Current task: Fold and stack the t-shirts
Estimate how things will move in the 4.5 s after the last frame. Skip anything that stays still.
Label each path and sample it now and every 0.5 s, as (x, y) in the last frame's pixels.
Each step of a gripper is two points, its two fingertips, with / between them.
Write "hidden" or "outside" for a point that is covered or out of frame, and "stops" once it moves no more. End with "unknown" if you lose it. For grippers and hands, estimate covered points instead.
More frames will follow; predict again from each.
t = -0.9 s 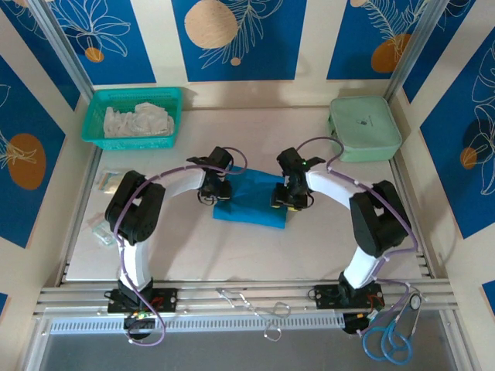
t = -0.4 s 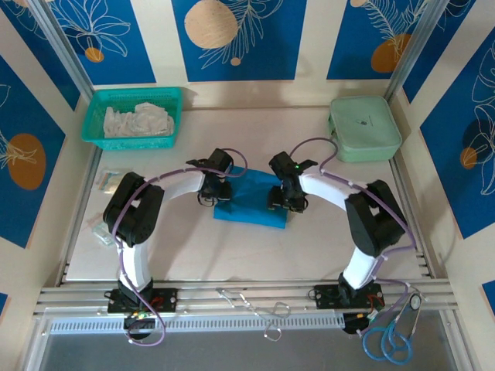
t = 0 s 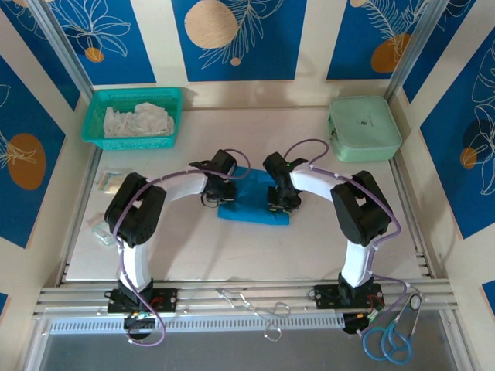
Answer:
folded blue t-shirt: (254, 196) (259, 173) (256, 139) (254, 133) stops
robot's left gripper: (228, 199)/(230, 199) (241, 179)/(241, 179) (230, 142)/(230, 142) (226, 136)/(232, 136) (216, 128)/(238, 129) (187, 80)/(216, 83) (153, 149)/(184, 154) (136, 191)/(165, 191) (143, 179)/(171, 179) (143, 176)/(169, 176)
robot's right gripper: (276, 209)/(283, 210) (276, 182)/(278, 182) (277, 143)/(279, 143) (276, 140)/(278, 140) (276, 133)/(294, 137) (294, 106)/(323, 109) (323, 162)/(351, 168) (311, 195)/(337, 191) (306, 183)/(331, 178) (312, 171)/(336, 169)

